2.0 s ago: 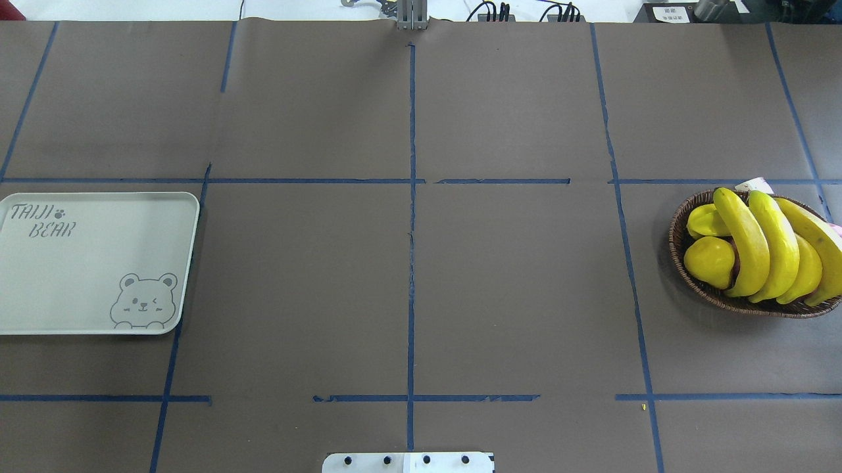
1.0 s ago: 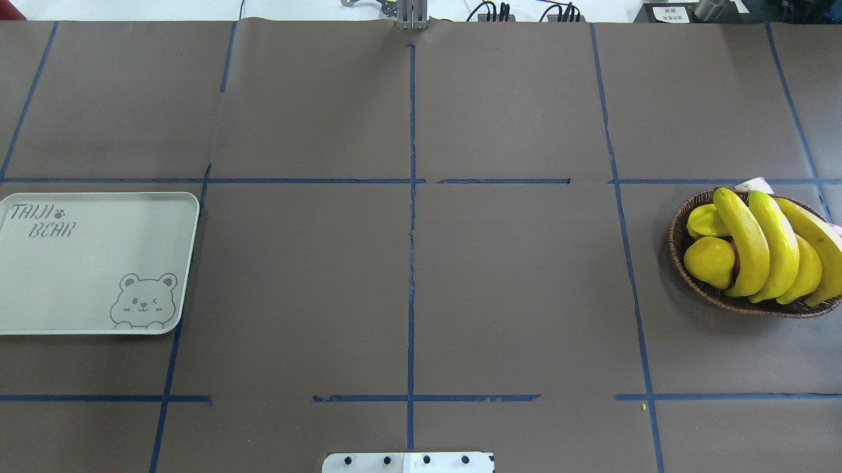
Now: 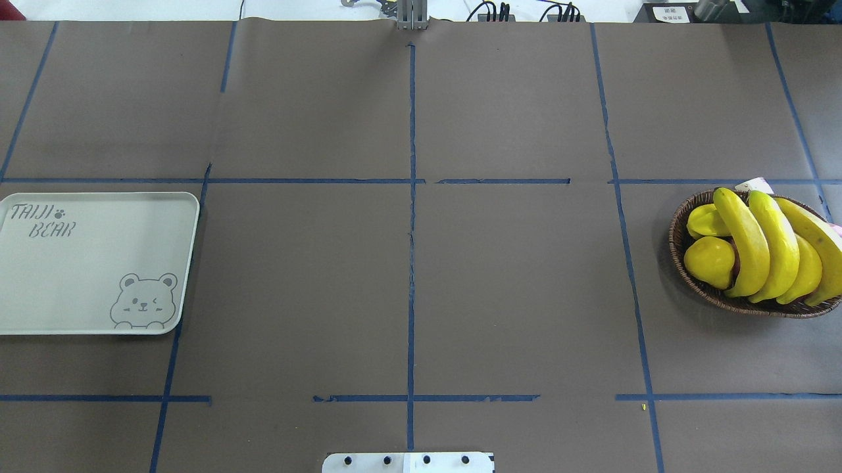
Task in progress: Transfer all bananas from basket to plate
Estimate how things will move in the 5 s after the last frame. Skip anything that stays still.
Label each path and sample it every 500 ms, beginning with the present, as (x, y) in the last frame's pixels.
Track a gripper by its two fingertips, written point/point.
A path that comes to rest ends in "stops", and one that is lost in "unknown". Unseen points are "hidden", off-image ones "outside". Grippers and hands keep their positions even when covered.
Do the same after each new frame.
yellow banana: (820, 246) (820, 246) (820, 246) (820, 246) (820, 246) (820, 246) (820, 246) (820, 246) (819, 244) (807, 215) (794, 186)
robot's right gripper: outside outside outside outside outside (828, 250)/outside (823, 260)/outside (822, 265)/outside (824, 267)/outside (831, 260)/outside outside

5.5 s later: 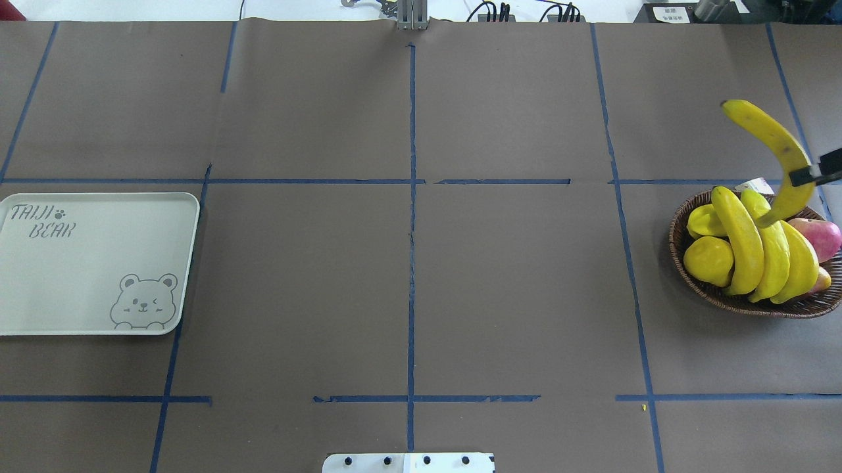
yellow banana: (781, 155) (633, 160) (507, 179) (438, 197) (408, 205) (402, 209) (399, 214) (397, 220) (395, 220) (316, 214) (215, 208)
robot's left gripper: outside outside (31, 117)/(73, 105) (162, 121)/(198, 93) (296, 155)/(327, 115) (355, 180)/(387, 138) (379, 203)/(412, 164) (394, 208)/(415, 184) (397, 202)/(409, 190) (372, 200)/(383, 188) (248, 180)/(260, 171)
robot's right gripper: (790, 182)/(802, 183) (633, 172)/(650, 174) (504, 203)/(525, 206) (426, 226)/(450, 228) (402, 232)/(427, 236) (396, 234)/(422, 237) (392, 233)/(417, 236) (389, 233)/(415, 236) (383, 233)/(423, 238) (375, 231)/(436, 238) (395, 229)/(455, 237)

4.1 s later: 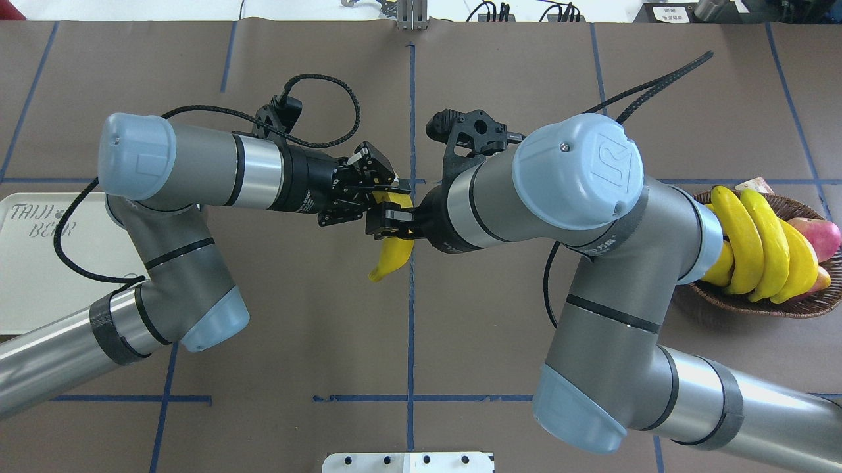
yellow banana: (395, 219) (294, 213) (193, 207) (82, 235) (20, 255) (19, 259) stops
robot's left gripper: (396, 202)/(408, 189) (352, 194)/(364, 182) (215, 185)/(227, 176) (79, 231)/(93, 226) (28, 248)/(43, 244) (19, 253)/(36, 250) (0, 247)/(45, 239) outside/(21, 209) outside/(9, 204) outside/(9, 198) outside/(11, 195)
robot's right gripper: (378, 232)/(429, 238) (376, 231)/(437, 238) (401, 227)/(461, 235) (420, 220)/(480, 229) (428, 219)/(488, 228) (431, 219)/(490, 229) (450, 210)/(509, 221) (539, 200)/(595, 206) (640, 211)/(695, 208) (674, 224)/(728, 217) (691, 231)/(744, 222)

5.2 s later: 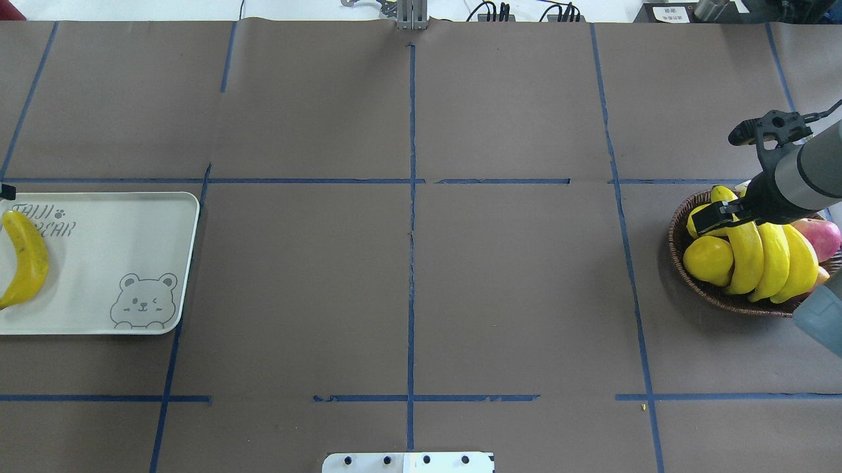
yellow banana: (742, 240) (742, 240) (742, 240) (742, 240) (742, 240) (742, 240) (741, 240) (761, 232) (715, 209) (584, 203) (496, 213)
robot's left gripper: outside/(12, 195) outside/(12, 195) outside/(12, 195) outside/(12, 195) outside/(13, 193) outside/(15, 191) outside/(14, 191) outside/(15, 191) outside/(20, 187) (37, 151)/(76, 134) (162, 141)/(198, 110)
robot's right gripper: (697, 231)/(751, 221) (706, 236)/(761, 225) (711, 242)/(753, 233) (715, 245)/(755, 236) (718, 247)/(758, 238) (719, 248)/(759, 239) (727, 247)/(751, 242) (762, 236)/(787, 229) (704, 210)/(728, 203) (578, 201)/(600, 199) (487, 216)/(511, 216)

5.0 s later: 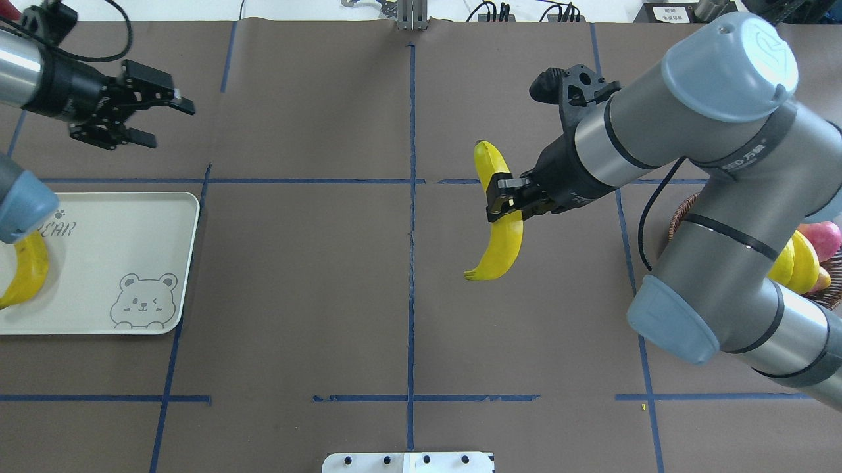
yellow banana: (500, 213) (459, 219) (443, 231) (427, 243) (424, 248) (425, 253) (425, 254) (395, 239) (306, 227) (202, 235) (112, 241)
robot's left gripper: (152, 139)/(188, 109) (276, 155)/(307, 113) (338, 181)/(371, 139) (384, 206)/(419, 165) (411, 230)/(447, 192) (426, 224)/(440, 210) (426, 222)/(440, 209) (399, 210)/(411, 197) (311, 196)/(326, 185) (212, 208)/(229, 200) (112, 213)/(130, 207)
robot's right gripper: (491, 216)/(515, 216) (446, 224)/(471, 225) (428, 240)/(453, 240) (416, 248)/(441, 248) (411, 250)/(437, 250) (410, 251)/(437, 251) (400, 251)/(448, 252) (403, 249)/(466, 251) (448, 243)/(509, 246) (492, 231)/(550, 236) (498, 226)/(556, 232)

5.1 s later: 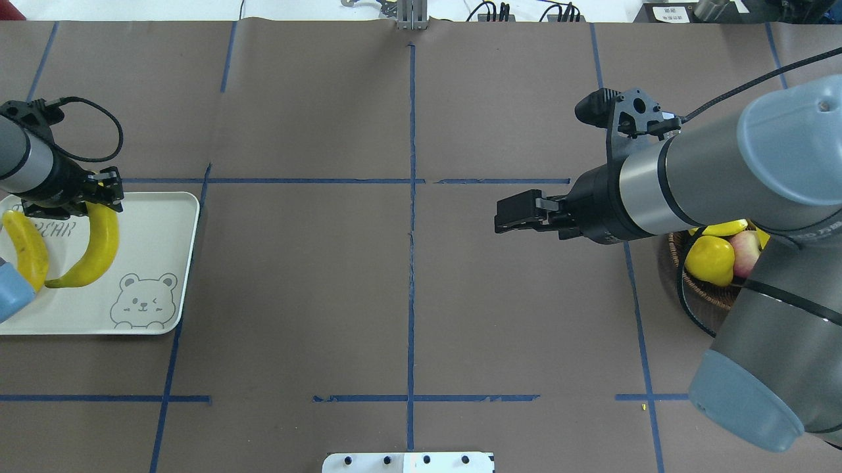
yellow banana: (96, 242) (73, 250) stops
robot's left gripper: (100, 215)/(119, 208) (73, 225)/(91, 219) (61, 230)/(81, 223) (37, 216)/(91, 203) (33, 196)/(90, 188) (29, 190)/(84, 182) stops
robot's right gripper: (498, 226)/(556, 232) (497, 226)/(555, 232) (498, 226)/(556, 233) (524, 217)/(581, 225) (612, 220)/(669, 219) (717, 248)/(775, 245) (753, 245)/(804, 246) (760, 248)/(808, 252) (762, 252)/(804, 256) (757, 254)/(794, 257) (753, 256)/(790, 259)

